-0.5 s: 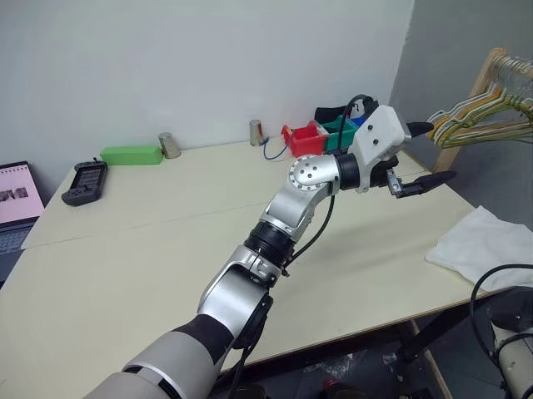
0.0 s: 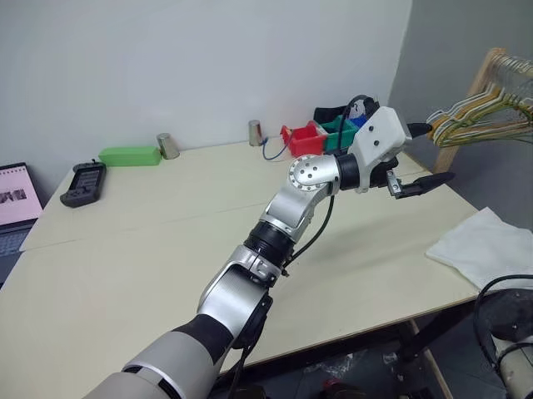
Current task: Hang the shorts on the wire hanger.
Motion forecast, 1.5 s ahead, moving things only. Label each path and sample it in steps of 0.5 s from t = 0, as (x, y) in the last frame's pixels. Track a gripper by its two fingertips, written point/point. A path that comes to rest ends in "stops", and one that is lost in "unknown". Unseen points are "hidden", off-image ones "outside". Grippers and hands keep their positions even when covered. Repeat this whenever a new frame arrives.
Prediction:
white shorts: (491, 249) (486, 250) (492, 259) (498, 270)
left gripper: (432, 128)/(455, 175) (421, 127)/(441, 173) (307, 162)/(339, 183) (230, 193)/(270, 198)

